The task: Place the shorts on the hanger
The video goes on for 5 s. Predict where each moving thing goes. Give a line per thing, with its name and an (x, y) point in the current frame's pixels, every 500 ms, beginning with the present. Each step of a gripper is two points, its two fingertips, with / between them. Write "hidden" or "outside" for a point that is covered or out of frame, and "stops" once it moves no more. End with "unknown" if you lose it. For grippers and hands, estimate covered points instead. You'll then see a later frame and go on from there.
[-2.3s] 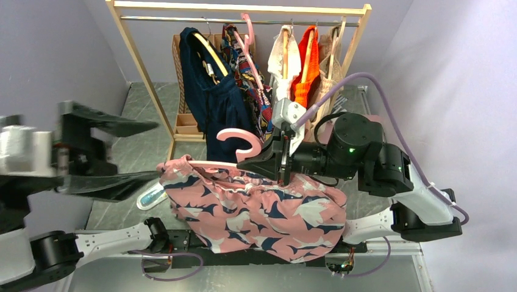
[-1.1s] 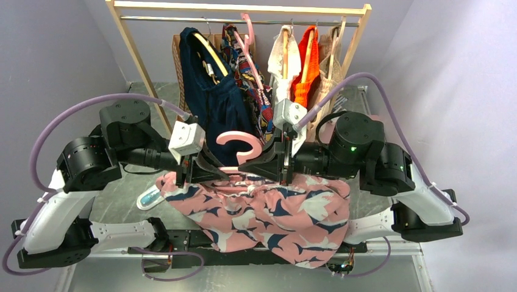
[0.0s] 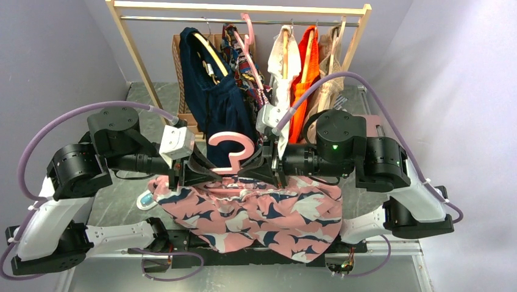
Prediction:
pink shark-print shorts: (254, 210) (238, 207) (246, 194) (246, 179) (230, 170) (219, 165) (222, 170) (230, 184) (237, 201) (246, 205) (251, 208)
pink plastic hanger: (240, 173) (247, 175) (249, 154) (232, 141) (217, 119) (204, 107) (204, 120) (216, 145) (225, 165) (236, 169) (243, 171)
robot's left gripper: (224, 174)/(224, 177) (97, 129)/(98, 200) (94, 119)/(100, 187) (138, 122)/(148, 167) (130, 124)/(144, 158) (142, 131)/(158, 155) (135, 125)/(152, 147) (118, 117)/(132, 149) (183, 130)/(187, 169) (178, 148)/(182, 179) (181, 150)/(186, 168)
robot's right gripper: (239, 169)/(239, 169) (254, 167)/(254, 167) (250, 145)/(250, 145) (233, 132)/(233, 132) (219, 113)/(219, 113) (201, 103)/(201, 103) (202, 112)/(202, 111) (220, 137)/(220, 136) (220, 161)/(220, 161) (244, 164)/(245, 164) (241, 167)/(241, 167)

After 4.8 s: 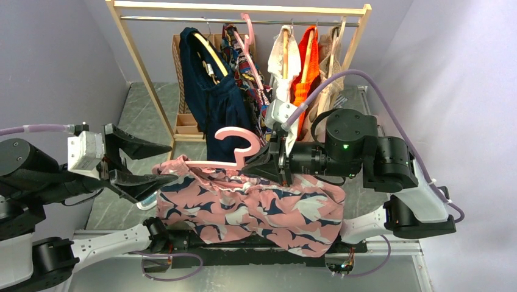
pink shark-print shorts: (251, 207) (251, 208) (250, 208) (249, 208) (248, 208) (237, 190) (219, 165) (220, 173) (230, 162) (231, 156) (217, 156)
pink plastic hanger: (243, 171) (242, 172) (242, 173) (243, 175) (243, 174) (243, 157) (241, 135) (235, 135) (224, 116) (218, 102) (204, 100)
robot's left gripper: (175, 148)/(180, 174) (184, 151)/(190, 168) (189, 165)/(190, 167) (202, 164)/(202, 166) (185, 167)/(185, 169) (167, 143)/(171, 181) (19, 136)/(23, 200) (73, 122)/(84, 172) (123, 126)/(139, 162) (127, 125)/(146, 152) (140, 135)/(159, 157)
robot's right gripper: (243, 166)/(243, 166) (241, 168)/(241, 168) (243, 169)/(243, 169) (243, 170)/(243, 170) (243, 169)/(243, 169) (246, 152)/(246, 152) (265, 129)/(265, 129) (234, 128)/(234, 128) (217, 108)/(217, 108) (221, 97)/(221, 97) (204, 98)/(204, 98)

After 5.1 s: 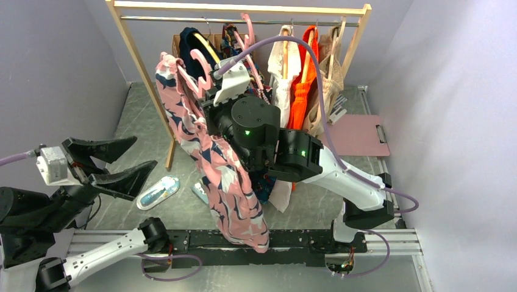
pink shark-print shorts: (214, 156) (199, 131) (194, 129) (189, 128) (184, 127) (187, 128) (196, 135) (201, 144) (206, 148) (211, 151) (215, 156)
pink plastic hanger: (201, 100) (195, 76) (189, 77) (184, 78) (179, 79) (184, 81) (201, 85) (202, 95) (205, 101) (210, 106) (209, 112)
robot's left gripper: (138, 136)/(157, 157) (135, 135)/(154, 156) (128, 140)/(146, 160) (133, 143)/(151, 162) (136, 149)/(154, 164) (125, 128)/(147, 145) (147, 102)/(168, 106) (178, 103)/(192, 100) (188, 102)/(201, 93) (198, 104)/(212, 93) (205, 99)/(214, 89)
robot's right gripper: (203, 97)/(203, 97) (200, 78)/(200, 78) (188, 78)/(188, 78) (185, 82)/(186, 82) (178, 79)/(178, 79) (183, 83)/(183, 83) (201, 85)/(201, 85) (201, 95)/(201, 95) (206, 101)/(206, 101) (213, 105)/(213, 105) (212, 113)/(212, 113)

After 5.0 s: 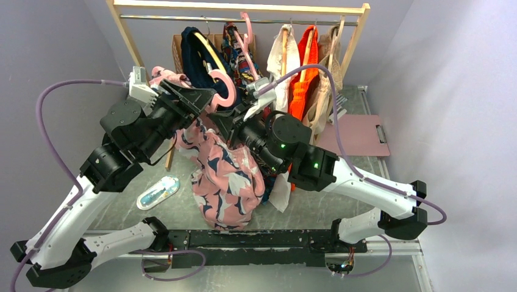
pink shark-print shorts: (215, 156) (212, 156) (202, 155) (194, 153) (195, 151) (198, 146) (202, 129) (193, 121) (183, 114) (186, 108) (186, 105)
pink plastic hanger: (208, 113) (205, 114) (198, 118) (192, 121) (195, 117) (200, 108) (210, 89) (197, 79) (184, 69) (181, 60) (180, 58)
robot's left gripper: (206, 99)/(214, 89) (208, 95)/(209, 93) (204, 100)/(205, 98) (195, 100)/(196, 98) (195, 100)/(196, 98) (186, 103)/(191, 88) (132, 132)/(138, 117) (130, 155)/(141, 140) (133, 159)/(144, 144) (139, 161)/(152, 146) (138, 149)/(155, 138)
robot's right gripper: (212, 113)/(212, 113) (209, 115)/(209, 115) (203, 122)/(209, 118) (206, 128)/(215, 120) (206, 139)/(211, 134) (214, 132)/(214, 132) (222, 109)/(222, 109) (202, 101)/(202, 101) (188, 89)/(188, 89) (184, 79)/(184, 79) (185, 73)/(185, 73)

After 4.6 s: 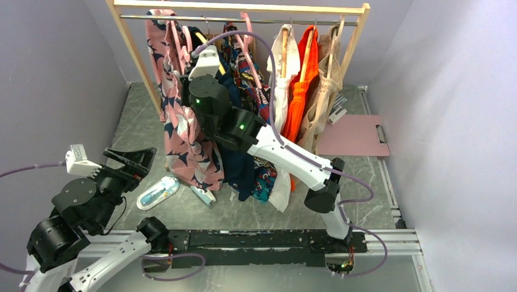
pink shark-print shorts: (186, 106) (186, 104) (187, 103) (189, 103) (190, 103) (190, 104) (189, 105) (185, 110) (178, 117) (165, 115) (156, 113)
pink plastic hanger: (179, 59) (180, 58) (185, 58) (189, 59) (188, 61) (188, 63) (190, 62) (177, 60) (165, 56) (144, 47) (128, 42)
robot's left gripper: (141, 161)/(154, 146) (137, 143)/(156, 134) (159, 111)/(188, 119) (167, 107)/(197, 122) (173, 104)/(196, 115) (182, 106)/(184, 107) (174, 106)/(176, 106) (165, 109)/(167, 109) (159, 101)/(161, 102) (132, 100)/(134, 100) (120, 81)/(123, 82)
robot's right gripper: (185, 77)/(185, 77) (184, 74)/(184, 74) (186, 75)/(186, 75) (189, 76)/(189, 76) (183, 81)/(183, 81) (183, 81)/(183, 81) (177, 83)/(184, 84) (172, 88)/(189, 88) (227, 127)/(241, 119) (255, 145)/(268, 136) (260, 148)/(274, 138)

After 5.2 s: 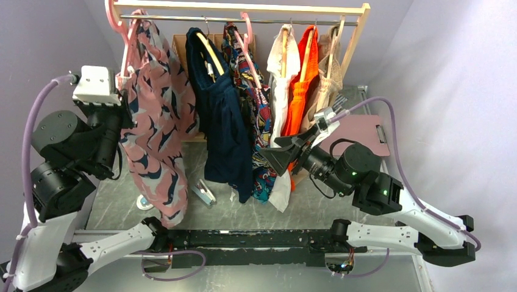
pink shark-print shorts: (158, 115) (170, 135) (174, 116) (172, 113) (170, 110) (170, 107) (169, 106) (164, 101) (161, 99) (164, 100) (168, 102)
pink plastic hanger: (129, 42) (164, 63) (162, 49) (165, 50) (171, 50) (174, 49) (172, 46) (167, 45) (162, 44) stops
robot's left gripper: (125, 88)/(127, 88) (154, 102)/(156, 103) (154, 90)/(156, 90) (156, 90)/(158, 91) (157, 86)/(159, 87) (161, 82)/(163, 83) (158, 81)/(160, 82) (151, 76)/(153, 77) (152, 73)/(154, 74) (153, 80)/(155, 81) (155, 84)/(157, 84)
robot's right gripper: (261, 148)/(274, 138) (260, 151)/(273, 142) (267, 154)/(280, 145) (275, 154)/(288, 145) (276, 153)/(289, 144) (276, 152)/(290, 143) (276, 155)/(290, 146) stops

